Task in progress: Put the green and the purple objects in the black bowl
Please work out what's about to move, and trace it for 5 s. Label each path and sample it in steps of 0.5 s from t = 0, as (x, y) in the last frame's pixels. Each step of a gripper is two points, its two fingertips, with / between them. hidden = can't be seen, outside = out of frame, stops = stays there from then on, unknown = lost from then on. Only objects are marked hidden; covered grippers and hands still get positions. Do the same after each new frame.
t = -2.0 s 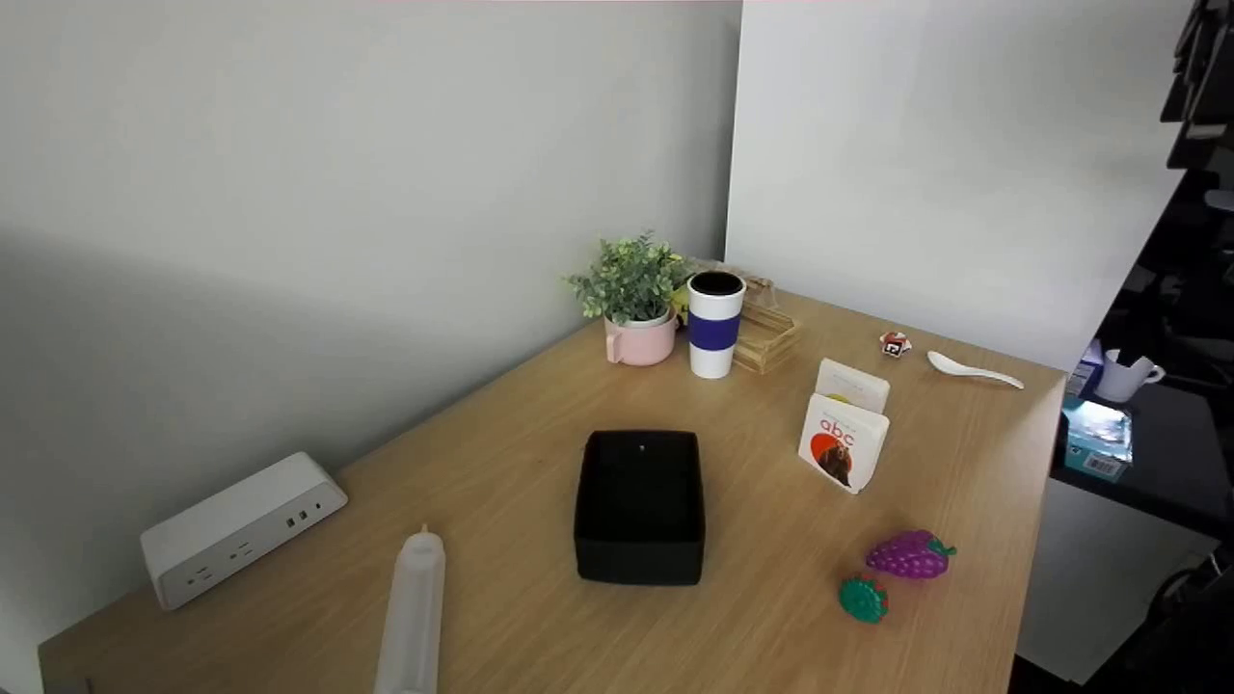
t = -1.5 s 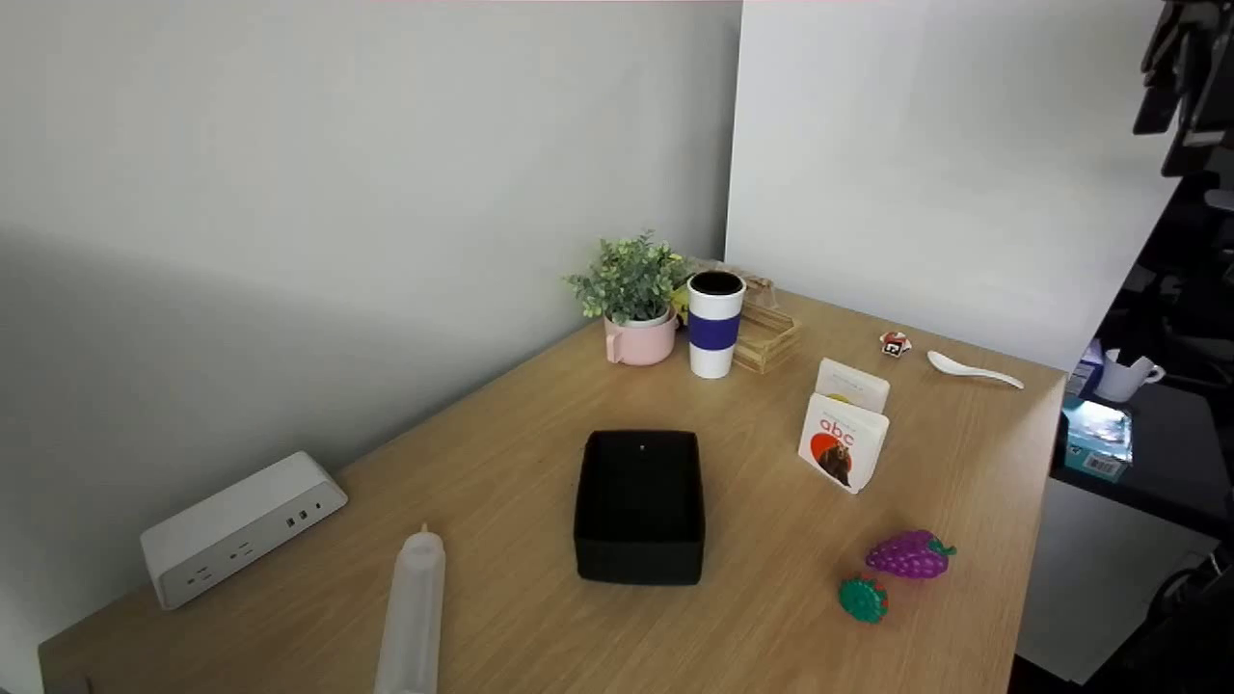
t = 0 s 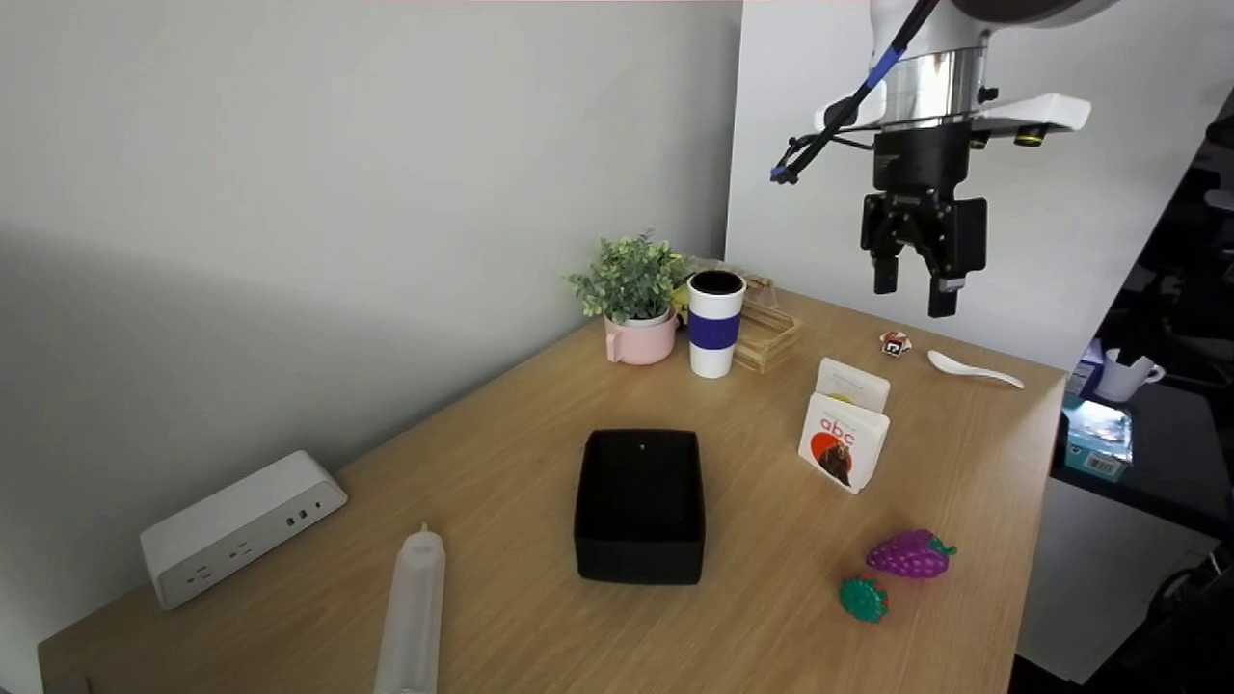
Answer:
gripper: (886, 294)/(939, 315) (910, 400)/(979, 423) (956, 499)/(1040, 524) (948, 499)/(1030, 525) (922, 497)/(1000, 525) (885, 518)/(952, 554) (885, 518)/(952, 554) (882, 513)/(947, 548) (879, 517)/(942, 547) (867, 538)/(924, 565) (836, 522)/(883, 564)

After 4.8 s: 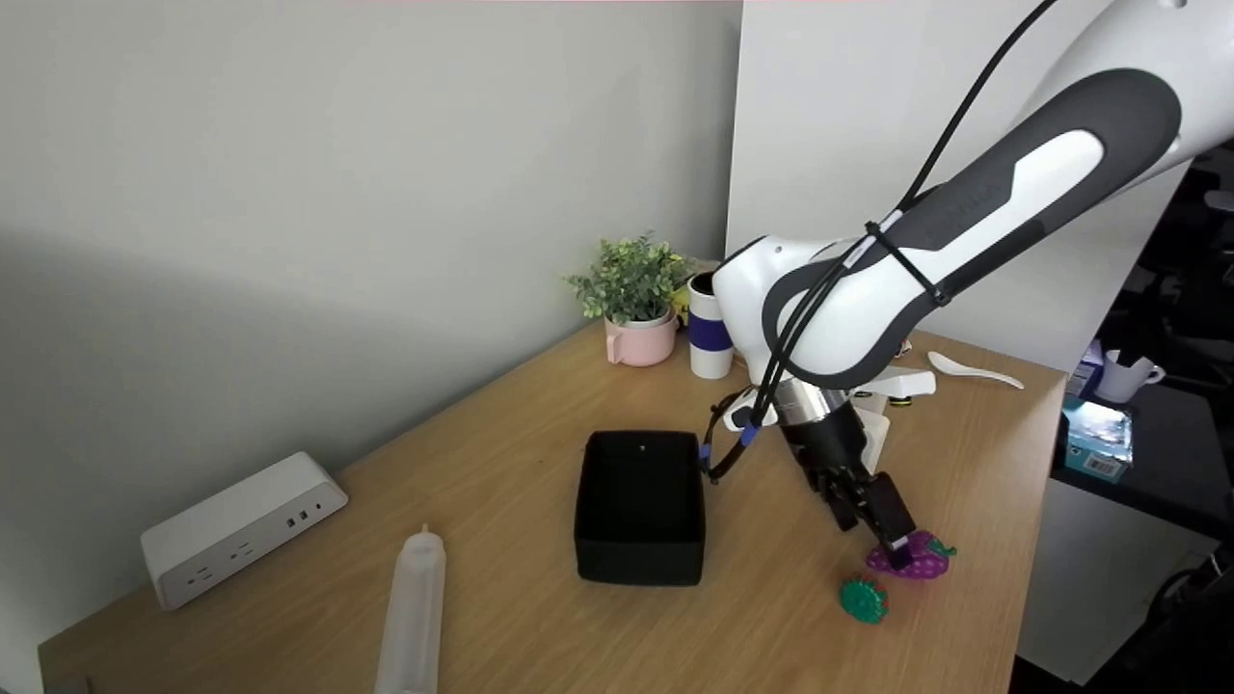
green and red toy strawberry: (862, 600) (861, 602) (867, 607) (866, 605) (868, 607) (868, 607) (866, 605) (865, 604) (856, 597) (845, 579) (845, 554)
gripper: (851, 529)/(902, 563) (828, 517)/(873, 568) (829, 506)/(869, 563) (832, 491)/(873, 554) (842, 515)/(897, 578) (854, 539)/(925, 596) (838, 560)/(920, 609) (824, 577)/(905, 626) (821, 578)/(874, 611) (823, 580)/(863, 606) (820, 577)/(859, 606)

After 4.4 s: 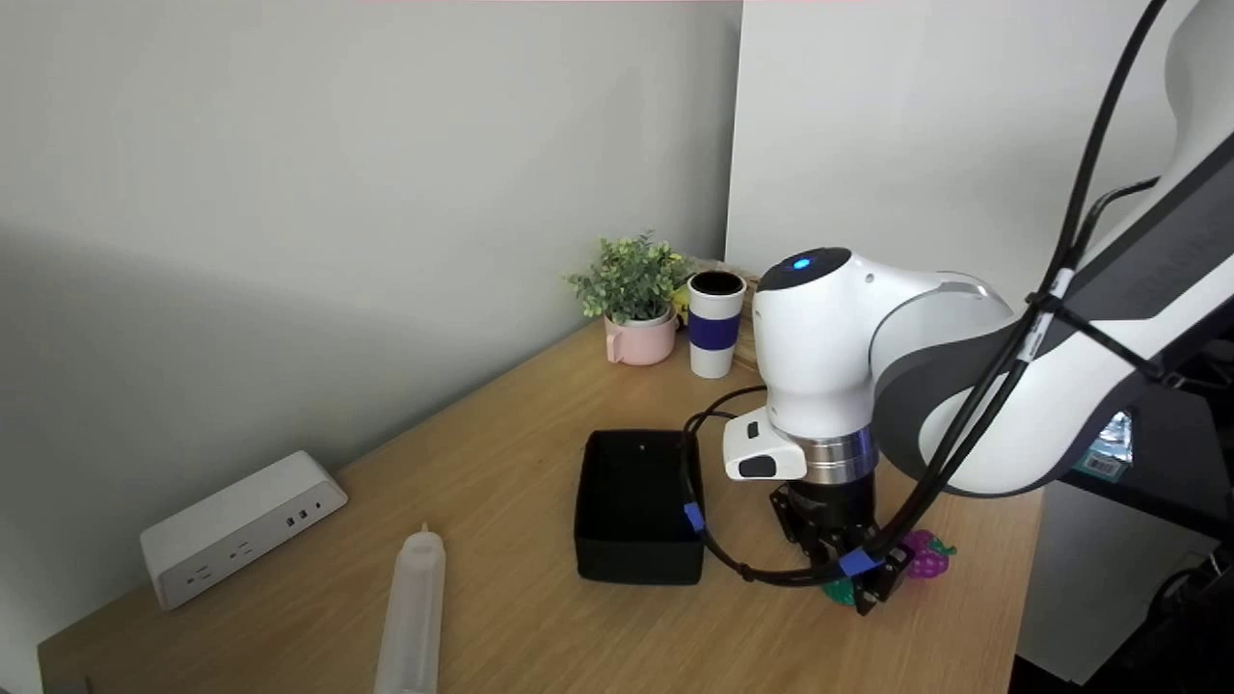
green and red toy strawberry: (845, 584) (845, 559) (845, 533) (843, 514) (813, 507) (718, 468) (627, 449) (610, 454) (593, 459) (594, 466) (610, 482)
gripper: (823, 580)/(863, 606) (822, 581)/(860, 609) (816, 540)/(854, 574) (824, 506)/(863, 541) (798, 507)/(833, 540) (704, 454)/(733, 486) (605, 441)/(633, 474) (565, 467)/(592, 499) (558, 456)/(584, 487) (575, 458)/(598, 490) (593, 476)/(614, 510)

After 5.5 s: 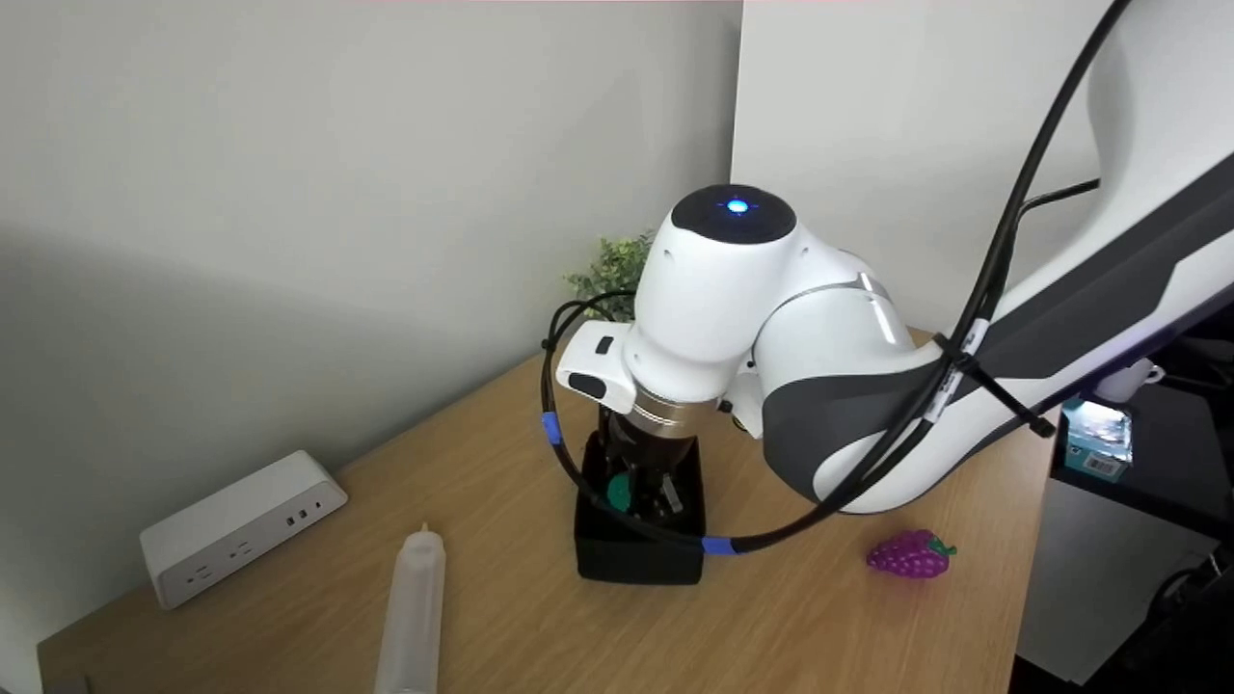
green and red toy strawberry: (627, 492) (627, 515) (626, 530) stops
gripper: (613, 484)/(632, 520) (611, 475)/(644, 536) (599, 453)/(638, 523) (581, 386)/(621, 461) (669, 411)/(701, 489) (696, 432)/(729, 511) (687, 422)/(716, 498) (738, 450)/(770, 531) (846, 527)/(908, 618) (925, 555)/(1017, 638) (913, 510)/(991, 590)

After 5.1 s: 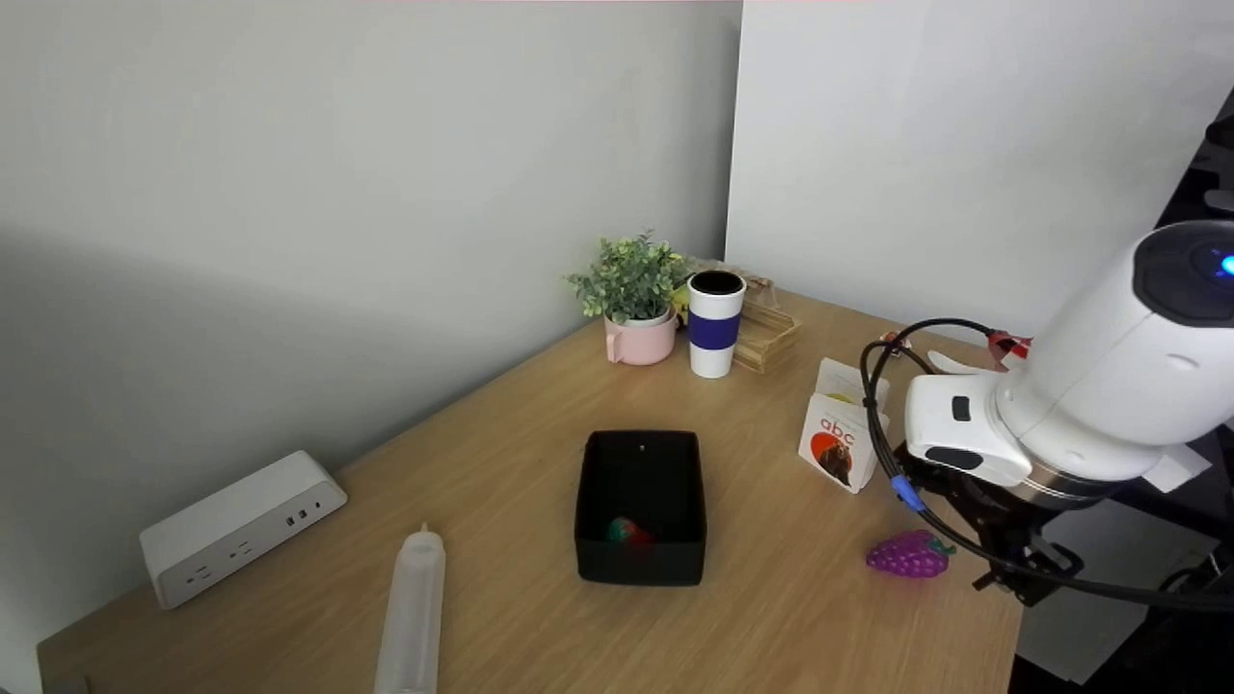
purple toy grapes: (910, 555) (915, 562) (920, 568) (918, 570) (897, 538) (865, 459) (844, 443) (811, 427) (745, 420) (683, 429) (667, 451)
gripper: (908, 503)/(981, 582) (901, 499)/(964, 577) (904, 540)/(970, 619) (912, 567)/(951, 615) (883, 533)/(915, 581) (857, 443)/(878, 497) (824, 419)/(838, 473) (818, 420)/(832, 474) (743, 406)/(751, 454) (669, 421)/(674, 464) (651, 430)/(652, 469)

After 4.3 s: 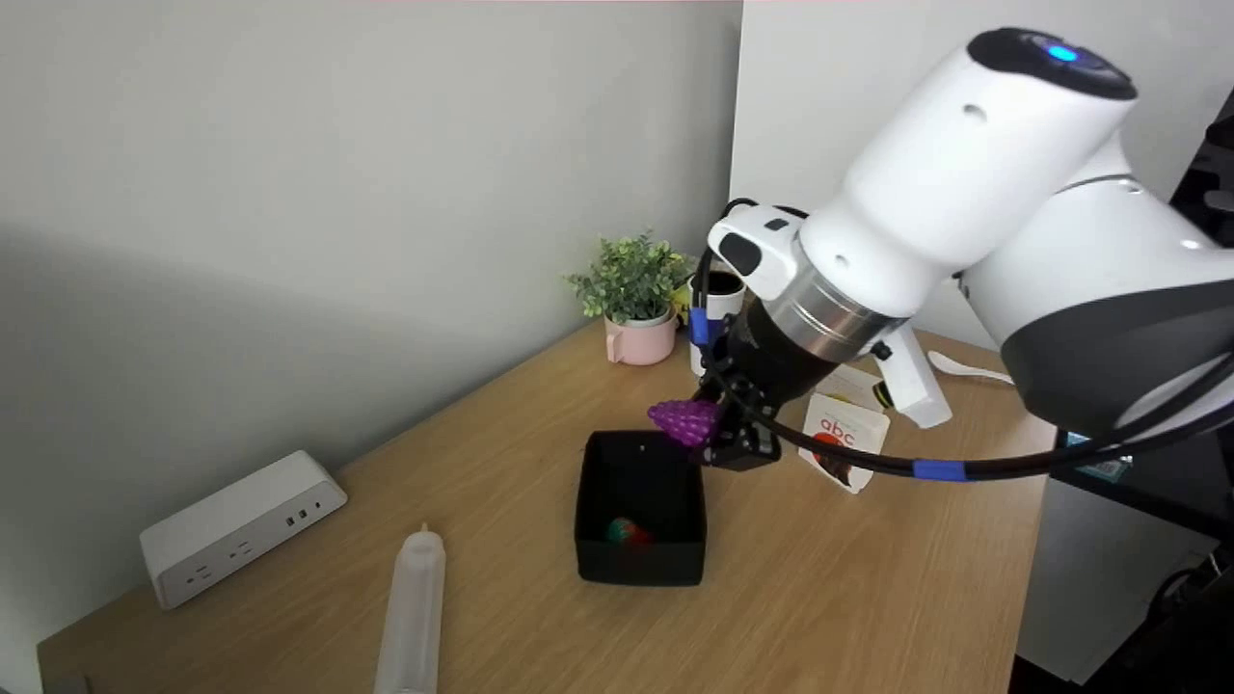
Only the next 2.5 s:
purple toy grapes: (688, 422) (672, 444) (656, 466) (647, 499) (645, 514) (645, 519)
gripper: (692, 416)/(698, 460) (647, 427)/(650, 468) (659, 446)/(659, 482) (661, 499)/(662, 534) (651, 504)/(653, 542) (635, 473)/(637, 539)

